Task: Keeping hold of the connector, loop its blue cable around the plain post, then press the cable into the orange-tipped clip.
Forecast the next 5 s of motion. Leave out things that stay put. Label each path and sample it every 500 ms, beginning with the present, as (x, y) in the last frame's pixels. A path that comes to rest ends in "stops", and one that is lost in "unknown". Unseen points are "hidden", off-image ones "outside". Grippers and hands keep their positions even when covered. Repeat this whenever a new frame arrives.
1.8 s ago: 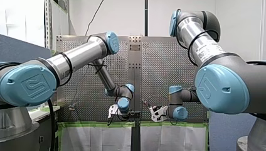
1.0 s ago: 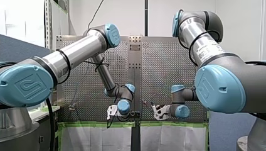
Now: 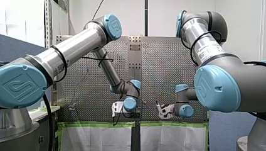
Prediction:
blue cable: (123, 101) (124, 101) (124, 101) (125, 101) (125, 100) (125, 99) (125, 98) stops
cable connector: (163, 106) (165, 105) (167, 104) (168, 103) (168, 103) (169, 102) (169, 101) stops
robot's left gripper: (131, 110) (134, 108) (135, 108) (136, 107) (136, 105) (136, 103) (134, 101) (133, 100) (133, 98) (134, 98) (132, 100)
robot's right gripper: (165, 108) (167, 107) (170, 106) (171, 105) (171, 105) (172, 103) stops

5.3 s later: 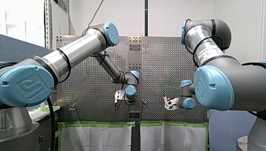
robot's left gripper: (132, 100) (132, 100) (137, 102) (145, 105) (146, 104) (141, 105) (139, 105) (139, 104) stops

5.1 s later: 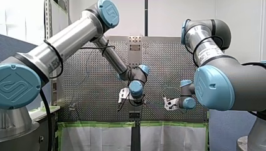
blue cable: (126, 98) (127, 97) (127, 97) (127, 97) (128, 97) (129, 96) (132, 94) (134, 93) (136, 93) (137, 94) (137, 95)
robot's left gripper: (139, 101) (141, 94) (138, 86) (134, 79) (131, 75) (125, 73) (120, 72) stops
robot's right gripper: (171, 102) (171, 102) (170, 103) (170, 103) (169, 103) (172, 103) (175, 98) (176, 89) (179, 77) (182, 65) (189, 61)

